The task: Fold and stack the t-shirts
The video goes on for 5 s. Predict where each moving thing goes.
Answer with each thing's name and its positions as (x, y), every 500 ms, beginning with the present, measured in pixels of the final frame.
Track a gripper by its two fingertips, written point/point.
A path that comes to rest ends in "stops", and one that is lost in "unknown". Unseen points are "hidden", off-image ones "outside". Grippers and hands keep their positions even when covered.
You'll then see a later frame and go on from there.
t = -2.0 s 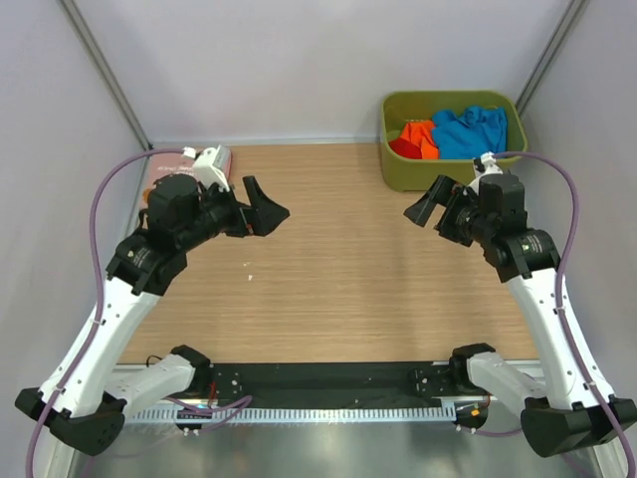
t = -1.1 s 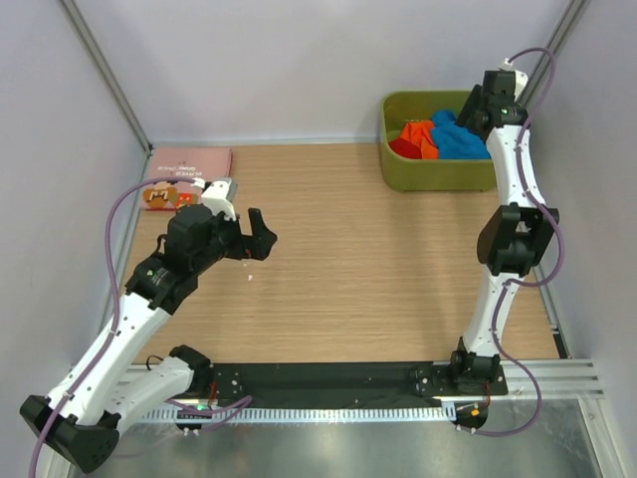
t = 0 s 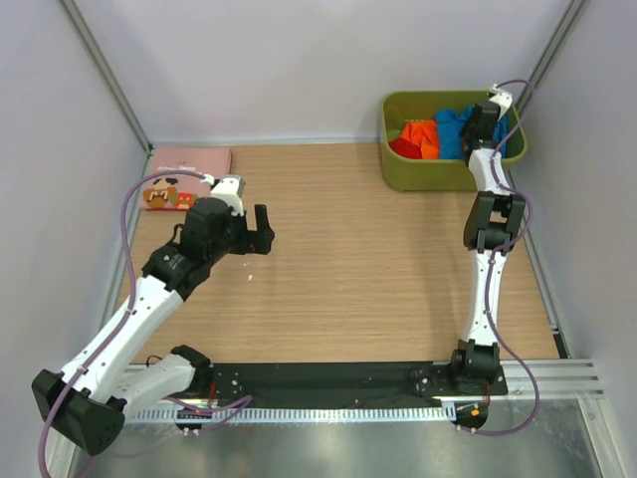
blue t-shirt: (471, 134) (475, 102) (479, 88) (370, 281) (364, 292) (364, 292) (358, 289) (347, 283) (336, 277) (352, 273) (362, 280)
robot's left gripper: (238, 230)/(273, 232) (242, 233)/(276, 235) (232, 227)/(266, 226) (242, 236)/(272, 234) (290, 289)/(314, 288) (302, 310)/(324, 309) (321, 306)/(321, 306) (303, 285)/(303, 285) (284, 278)/(284, 278) (259, 267)/(259, 267) (251, 270)/(251, 270)
robot's right gripper: (470, 125)/(471, 125) (489, 65)/(489, 65) (489, 15)/(490, 15) (377, 245)/(387, 248) (396, 283)/(408, 286) (387, 318)/(401, 320) (384, 324)/(399, 325) (350, 346)/(364, 338) (371, 311)/(371, 311) (438, 280)/(438, 280) (454, 263)/(454, 263)

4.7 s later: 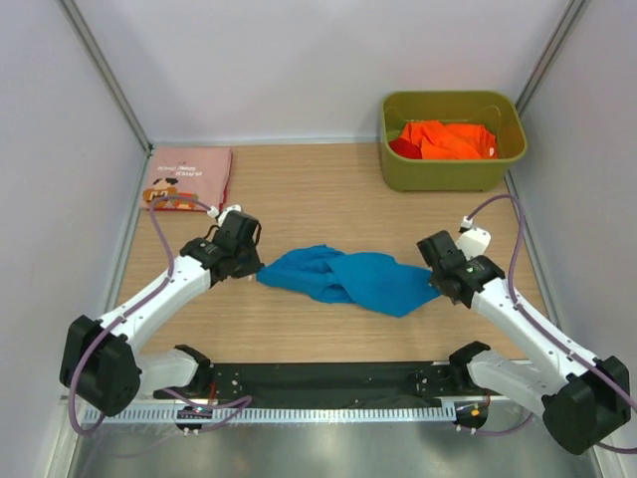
blue t-shirt: (350, 281) (372, 279) (370, 279) (370, 278) (369, 278) (360, 273) (354, 277) stops
robot's left gripper: (257, 267)/(257, 267) (250, 272)/(250, 272) (259, 285)/(277, 278) (274, 291)/(292, 287) (285, 285)/(285, 285) (269, 262)/(269, 262) (239, 265)/(239, 265) (247, 268)/(247, 268) (241, 264)/(241, 264) (232, 265)/(232, 265) (241, 265)/(241, 265)
robot's right gripper: (444, 281)/(444, 281) (455, 259)/(459, 261) (380, 263)/(392, 264) (366, 287)/(385, 286) (345, 272)/(363, 266) (377, 250)/(378, 250) (466, 271)/(469, 273) (445, 265)/(455, 274) (448, 297)/(448, 298) (454, 254)/(454, 254) (448, 236)/(461, 247)

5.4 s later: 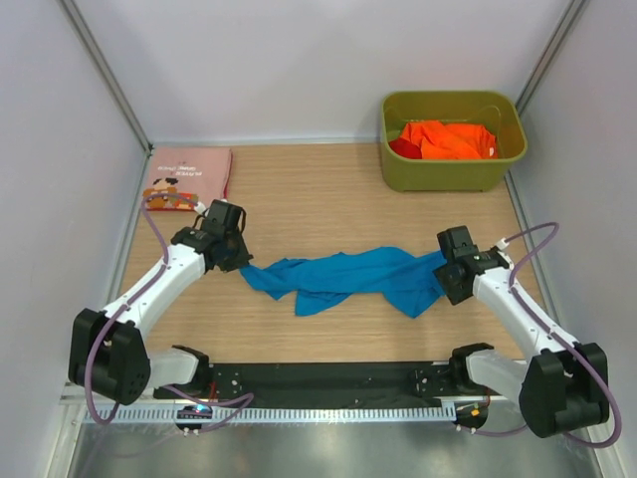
blue t-shirt: (351, 280) (351, 280) (352, 279) (353, 277) (354, 276) (354, 276) (354, 276) (354, 276) (354, 276) (350, 233) (357, 226)
robot's left gripper: (247, 263)/(247, 263) (248, 263)/(248, 263) (250, 263)/(250, 263) (260, 228)/(260, 228) (247, 243)/(265, 234) (270, 269)/(284, 256) (271, 273)/(281, 259) (275, 268)/(282, 255) (279, 262)/(279, 262) (251, 192)/(251, 192) (176, 159)/(176, 159)
robot's right gripper: (441, 281)/(449, 295) (438, 287)/(443, 301) (450, 291)/(450, 291) (461, 272)/(461, 272) (459, 254)/(459, 254) (455, 255)/(455, 255) (453, 258)/(453, 258) (453, 258)/(453, 258) (453, 258)/(453, 258) (474, 207)/(474, 207) (542, 177)/(542, 177)

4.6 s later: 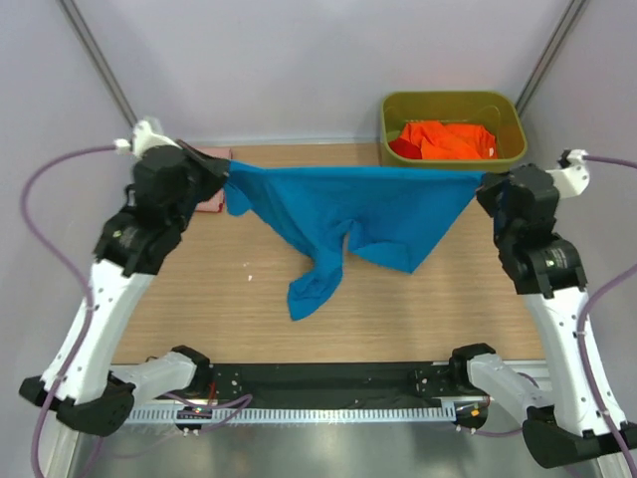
blue t-shirt: (348, 217) (361, 229) (358, 231) (323, 169) (337, 244) (351, 301) (354, 279) (363, 245) (358, 265) (356, 271) (356, 271)
robot's left gripper: (226, 160)/(226, 160) (185, 165)/(185, 165) (229, 159)/(229, 159) (168, 108)/(168, 108) (102, 179)/(102, 179) (228, 173)/(228, 173) (268, 180)/(268, 180) (268, 163)/(268, 163) (287, 261)/(298, 261) (249, 230)/(261, 222) (259, 236)/(269, 231)
robot's right gripper: (489, 176)/(489, 176) (563, 185)/(563, 185) (486, 151)/(486, 151) (496, 85)/(496, 85) (589, 201)/(589, 201) (497, 188)/(497, 188) (459, 204)/(459, 204) (485, 166)/(485, 166) (488, 216)/(488, 216) stops

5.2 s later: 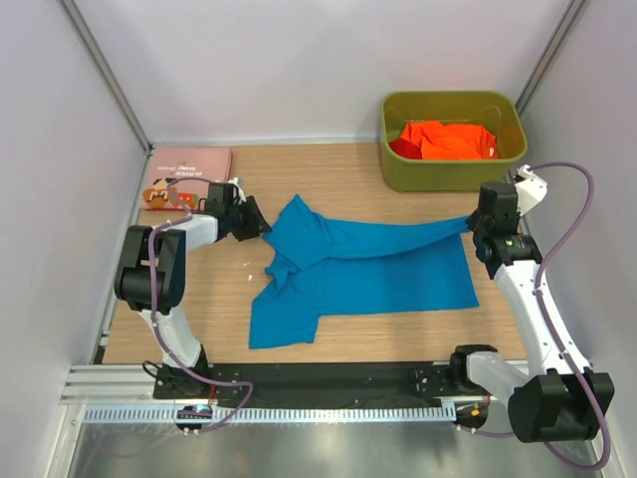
blue t-shirt: (356, 271) (356, 271) (356, 270) (360, 233) (345, 258) (352, 282) (333, 249) (337, 217) (352, 196) (336, 207) (347, 276)
robot's left gripper: (262, 234)/(271, 229) (267, 233)/(269, 232) (266, 229)/(266, 229) (197, 145)/(197, 145) (85, 169)/(85, 169) (129, 117)/(129, 117) (235, 126)/(235, 126) (242, 131)/(242, 131) (217, 131)/(217, 131) (77, 121)/(77, 121) (158, 134)/(158, 134)
robot's right gripper: (483, 216)/(483, 216) (482, 215)/(482, 215) (481, 213)/(481, 213) (507, 159)/(507, 159) (623, 221)/(623, 221) (565, 163)/(565, 163) (454, 181)/(454, 181) (451, 176)/(451, 176) (479, 148)/(479, 148) (591, 176)/(591, 176) (530, 169)/(530, 169)

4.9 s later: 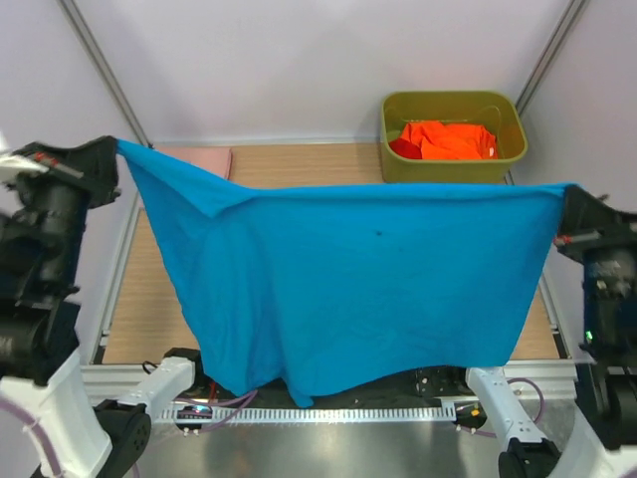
blue t-shirt: (348, 273) (341, 286) (349, 267) (351, 267) (351, 269) (351, 271) (351, 272) (351, 272) (359, 275) (364, 277) (365, 278)
robot's left gripper: (116, 130)/(116, 130) (232, 162)/(232, 162) (241, 167)/(241, 167) (241, 204)/(241, 204) (246, 245)/(246, 245) (244, 257)/(244, 257) (245, 263)/(245, 263) (223, 257)/(235, 246) (225, 264)/(236, 255) (252, 216)/(264, 208) (267, 233)/(277, 226)
robot's right gripper: (572, 179)/(572, 179) (463, 199)/(463, 199) (455, 198)/(455, 198) (466, 204)/(466, 204) (465, 218)/(465, 218) (468, 228)/(468, 228) (467, 231)/(469, 233) (470, 227)/(478, 234) (478, 264)/(484, 273) (486, 269)/(492, 279) (360, 234)/(374, 237)

